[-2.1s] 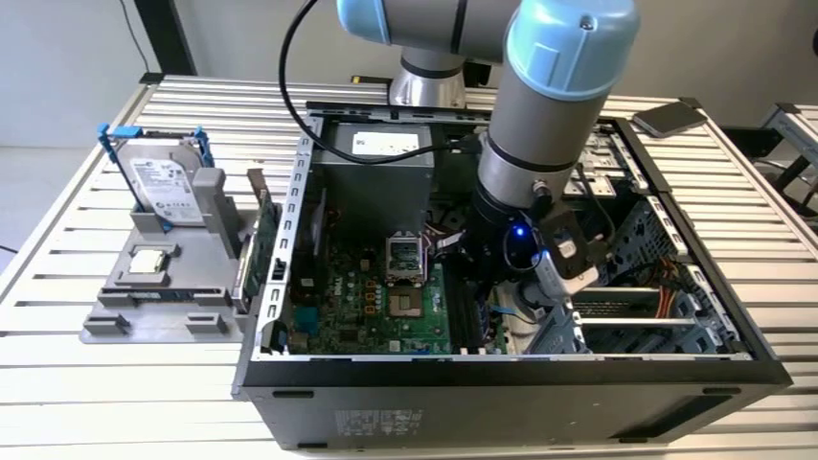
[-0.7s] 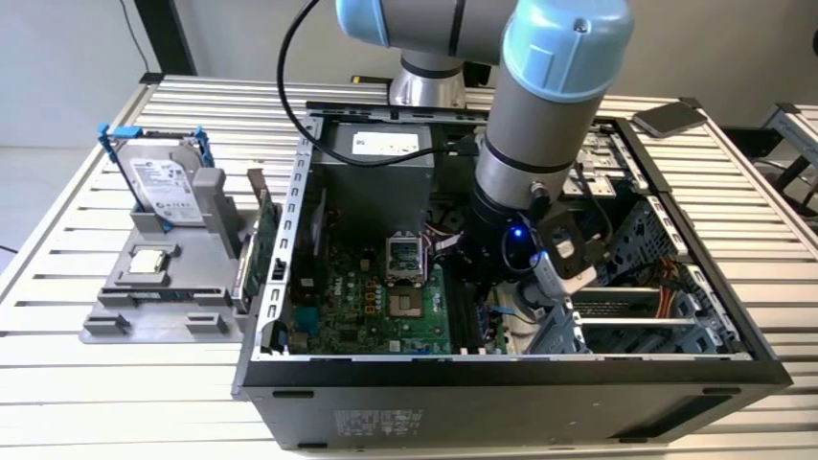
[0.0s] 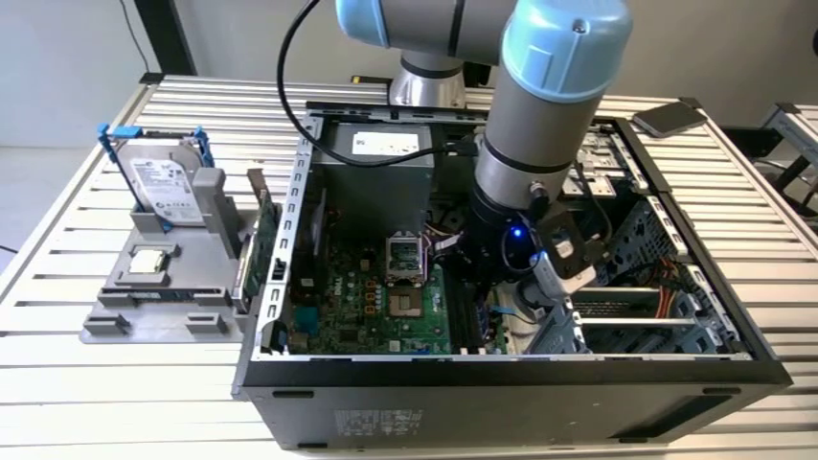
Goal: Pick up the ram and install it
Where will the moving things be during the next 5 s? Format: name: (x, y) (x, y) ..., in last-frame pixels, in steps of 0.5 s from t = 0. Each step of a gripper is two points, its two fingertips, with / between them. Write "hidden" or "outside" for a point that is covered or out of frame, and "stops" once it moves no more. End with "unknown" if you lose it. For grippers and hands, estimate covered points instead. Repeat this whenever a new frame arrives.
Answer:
gripper: (478, 296)/(478, 296) (476, 296)/(476, 296) (476, 296)/(476, 296) (476, 297)/(476, 297) (476, 297)/(476, 297) (476, 296)/(476, 296) (475, 296)/(475, 296) (474, 300)/(474, 300) (474, 300)/(474, 300) (493, 297)/(456, 297) (510, 293)/(441, 292)

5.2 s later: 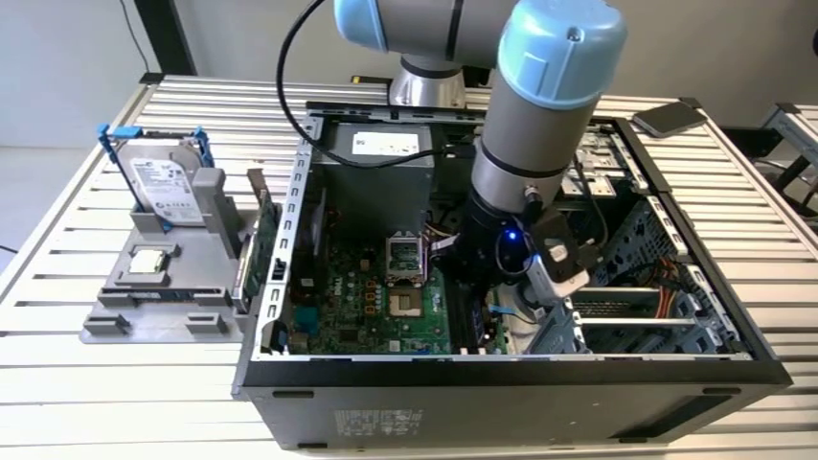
gripper: (512, 290)/(442, 289) (517, 279)/(445, 278) (521, 271)/(447, 269) (482, 277)/(482, 277) (482, 276)/(482, 276) (482, 276)/(482, 276) (482, 276)/(482, 276) (482, 275)/(482, 275) (480, 267)/(480, 267) stops

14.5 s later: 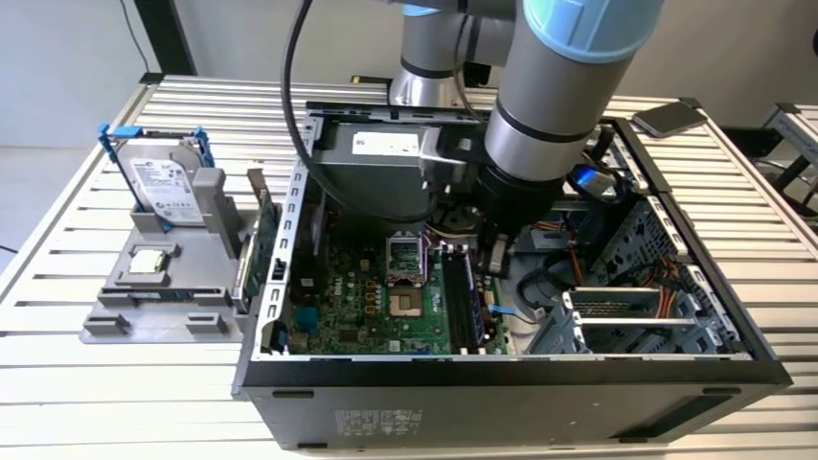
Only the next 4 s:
gripper: (481, 268)/(481, 268) (480, 269)/(480, 269) (479, 271)/(479, 271) (478, 272)/(478, 272) (478, 274)/(478, 274) (477, 277)/(477, 277) (477, 278)/(477, 278) (475, 282)/(475, 282) (474, 286)/(474, 286)

